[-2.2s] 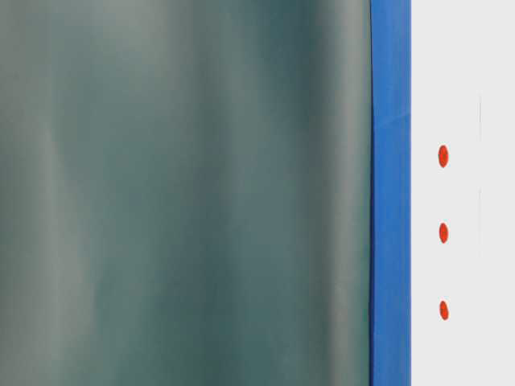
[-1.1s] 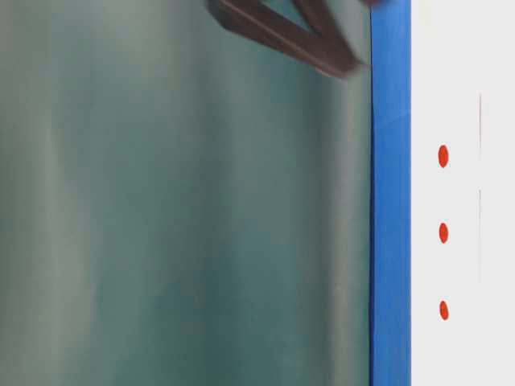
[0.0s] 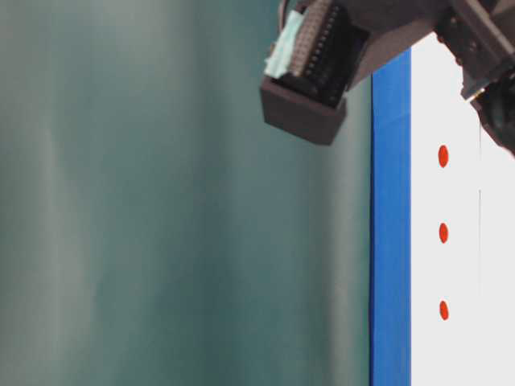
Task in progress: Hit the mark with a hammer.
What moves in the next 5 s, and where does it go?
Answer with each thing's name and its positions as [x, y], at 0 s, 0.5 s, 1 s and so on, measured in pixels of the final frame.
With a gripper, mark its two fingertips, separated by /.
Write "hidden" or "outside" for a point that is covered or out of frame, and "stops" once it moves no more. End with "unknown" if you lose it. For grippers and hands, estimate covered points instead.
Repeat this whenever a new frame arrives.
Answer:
wooden mallet: hidden hidden hidden hidden [282, 259] [228, 264] [180, 261] [164, 259] [165, 259] [168, 259] [169, 259]
right gripper: outside outside outside outside [295, 220]/[275, 214] [250, 234]/[217, 230] [206, 225]/[171, 224] [192, 219]/[157, 219] stops
left gripper: outside outside outside outside outside outside outside outside outside [113, 320]/[145, 306] [130, 294]/[156, 290]

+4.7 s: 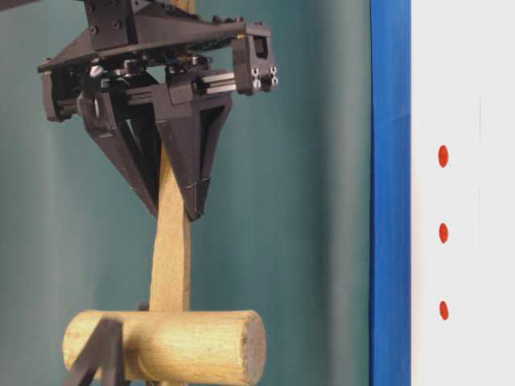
wooden mallet: [169, 259] [170, 259] [184, 261] [193, 264] [199, 264] [208, 262] [223, 262] [238, 262] [251, 259] [254, 242] [255, 232]
right gripper: [196, 218]/[159, 217] [196, 218]/[159, 217] [208, 219]/[173, 220] [223, 211]/[149, 219] [229, 170]/[190, 173] [259, 148]/[235, 155] [261, 150]/[242, 155] [262, 153]/[247, 156] [264, 152]/[252, 153] [267, 133]/[255, 134] [269, 128]/[257, 129]
left gripper: [113, 320]/[145, 306] [141, 277]/[163, 280] [162, 277]/[175, 281] [167, 278]/[182, 281] [180, 281]/[189, 279] [191, 287]/[192, 278] [190, 289]/[191, 284] [189, 291]/[191, 290] [188, 293]/[190, 295] outside outside

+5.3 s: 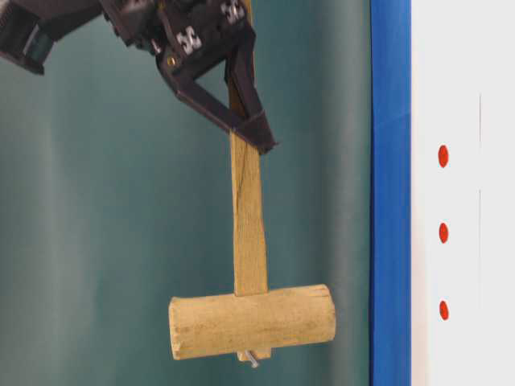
wooden mallet: [250, 238] [255, 244] [374, 229] [275, 208] [325, 182] [371, 161] [278, 135] [305, 122] [373, 113] [255, 129] [254, 184]
right gripper: [269, 150]/[257, 148] [275, 159]/[263, 156] [420, 142]/[408, 142] [295, 123]/[283, 123] [336, 88]/[324, 89] [404, 63]/[391, 64] [310, 29]/[298, 31] outside outside [283, 10]/[271, 10] [280, 73]/[268, 73]

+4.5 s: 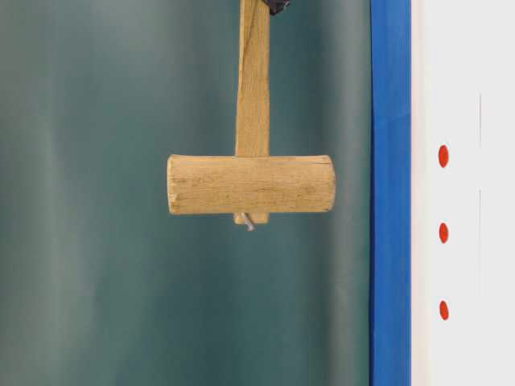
wooden mallet: [252, 129] [254, 185] [256, 240] [257, 262] [257, 262] [257, 262] [257, 263] [277, 266] [267, 270] [242, 271] [236, 274]
right gripper: [281, 10]/[269, 10] [280, 74]/[268, 74] [279, 139]/[267, 137] [279, 164]/[266, 162] [279, 164]/[266, 162] [279, 164]/[266, 162] [279, 165]/[266, 162] [261, 167]/[249, 166] [248, 165]/[227, 170] [265, 165]/[231, 174] [272, 168]/[241, 175]
left gripper: outside outside outside outside [240, 355]/[237, 351] [245, 323]/[240, 310] [248, 312]/[239, 301] [262, 317]/[251, 306] [237, 311]/[251, 320] [201, 312]/[252, 327] [193, 317]/[253, 332]

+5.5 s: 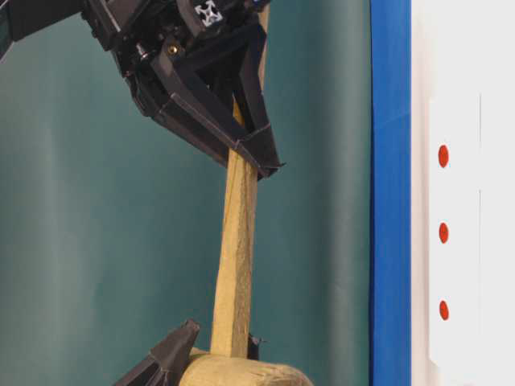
wooden mallet: [236, 277] [242, 276] [261, 270] [275, 256] [285, 248] [352, 267] [455, 296] hidden hidden hidden hidden
right gripper: [273, 172]/[250, 175] [274, 171]/[252, 174] [279, 160]/[258, 163] [281, 134]/[262, 137] [288, 108]/[270, 111] [352, 99]/[329, 103] [469, 99]/[435, 108] outside outside outside outside
left gripper: [193, 322]/[254, 337] [192, 322]/[260, 339] [198, 336]/[273, 352] [216, 359]/[282, 368] outside outside [242, 383]/[306, 384] outside outside outside outside

